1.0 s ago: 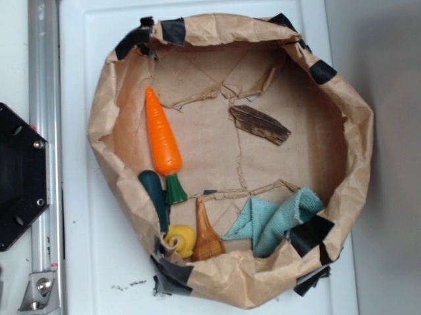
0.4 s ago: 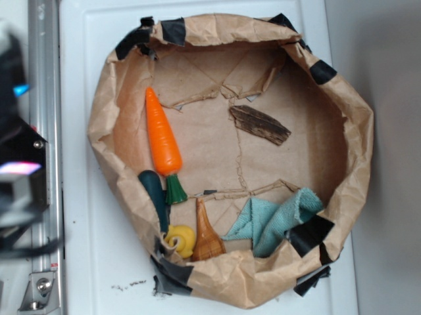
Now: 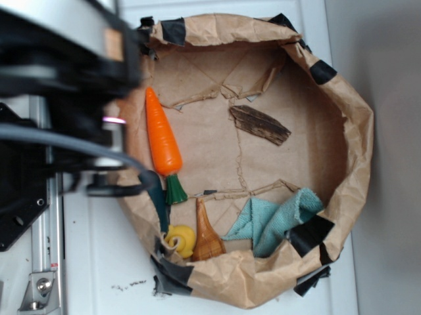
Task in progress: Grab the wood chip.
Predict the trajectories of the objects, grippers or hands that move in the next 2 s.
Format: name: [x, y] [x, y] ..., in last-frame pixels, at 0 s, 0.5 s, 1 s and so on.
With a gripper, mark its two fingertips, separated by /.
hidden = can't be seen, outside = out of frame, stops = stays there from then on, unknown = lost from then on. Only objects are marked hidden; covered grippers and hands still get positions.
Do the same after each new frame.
black robot gripper: [99, 112]/[95, 156] [200, 106]/[192, 149] [241, 108]/[231, 150] [260, 103]/[250, 141] [265, 109]/[257, 137]

